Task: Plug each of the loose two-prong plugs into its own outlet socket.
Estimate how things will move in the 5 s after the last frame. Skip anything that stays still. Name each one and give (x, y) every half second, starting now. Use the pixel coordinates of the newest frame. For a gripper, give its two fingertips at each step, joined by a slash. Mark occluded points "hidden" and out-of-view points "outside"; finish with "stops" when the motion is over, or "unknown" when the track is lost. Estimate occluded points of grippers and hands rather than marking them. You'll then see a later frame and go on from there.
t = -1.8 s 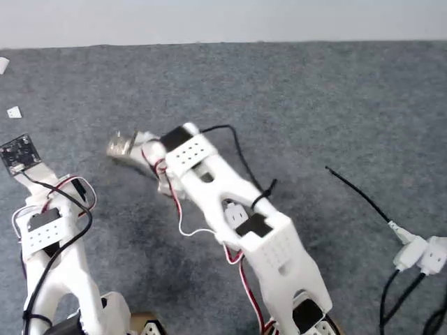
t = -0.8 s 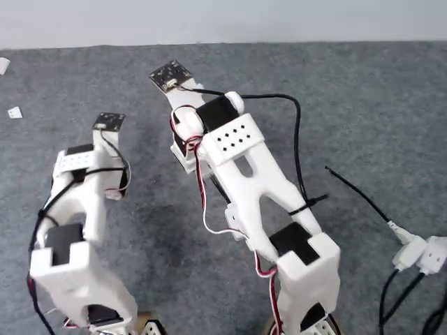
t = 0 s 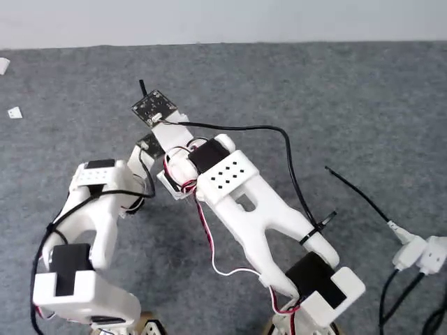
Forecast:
white plug with black cord: (158, 133) (171, 144) (190, 142) (213, 141) (232, 153) (237, 160) (237, 162) (233, 164) (227, 156) (224, 153) (215, 155)
left gripper: (159, 179)/(148, 169) (166, 184)/(155, 174) (149, 181)/(135, 174) (127, 175)/(109, 171) (117, 174)/(100, 172) (123, 179)/(107, 174) (123, 179)/(107, 174) (123, 179)/(107, 174) (123, 179)/(107, 174) (123, 179)/(107, 174) (129, 181)/(113, 175)
right gripper: (173, 158)/(165, 165) (178, 160)/(170, 167) (193, 160)/(185, 166) (214, 164)/(205, 169) (232, 174)/(223, 179) (236, 181)/(226, 186) (236, 184)/(227, 189) (233, 186)/(224, 192) (234, 182)/(224, 188) (231, 180)/(222, 186) (225, 182)/(216, 188)

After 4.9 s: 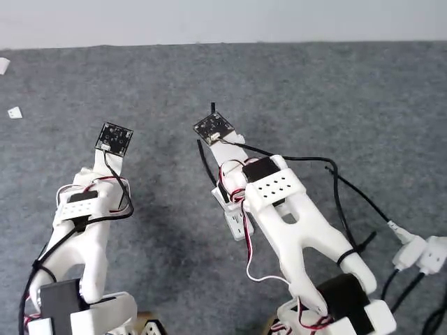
white plug with black cord: (219, 155) (196, 155) (176, 162) (170, 167) hidden hidden hidden hidden hidden hidden hidden
left gripper: (123, 179)/(107, 174) (153, 189)/(139, 179) (172, 195)/(159, 182) (176, 198)/(167, 187) (179, 200)/(171, 191) (172, 200)/(163, 189) (151, 196)/(141, 186) stops
right gripper: (230, 182)/(221, 188) (208, 180)/(199, 187) (189, 184)/(181, 193) (186, 187)/(178, 195) (190, 184)/(182, 193) (198, 185)/(190, 193) (221, 189)/(213, 197) (226, 197)/(219, 204) (230, 196)/(223, 203) (232, 193)/(224, 200) (228, 197)/(221, 205)

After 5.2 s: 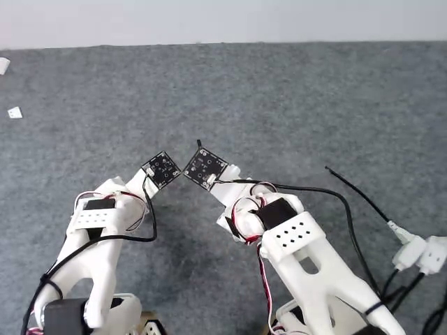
white plug with black cord: hidden hidden (244, 186) (240, 178) (243, 173) hidden hidden hidden (336, 206) (317, 201) (317, 201)
white outlet socket with black cord: (226, 197) (227, 197) (225, 196) (223, 194) (221, 193) (292, 190) (385, 190) (381, 202) (375, 200) stops
left gripper: (149, 195)/(140, 186) (149, 195)/(140, 186) (149, 195)/(140, 186) (149, 195)/(140, 186) (149, 195)/(140, 186) (149, 193)/(139, 183) (146, 188)/(136, 179) (135, 184)/(124, 177) (127, 197)/(117, 192) (116, 204)/(106, 202) (111, 205)/(101, 204)
right gripper: (227, 199)/(219, 207) (238, 210)/(229, 217) (241, 211)/(232, 218) (237, 205)/(228, 212) (237, 204)/(228, 210) (301, 207)/(292, 209) (388, 215)/(378, 210) (390, 222)/(376, 217) (387, 218)/(367, 212) (362, 218)/(345, 216) (347, 216)/(336, 215)

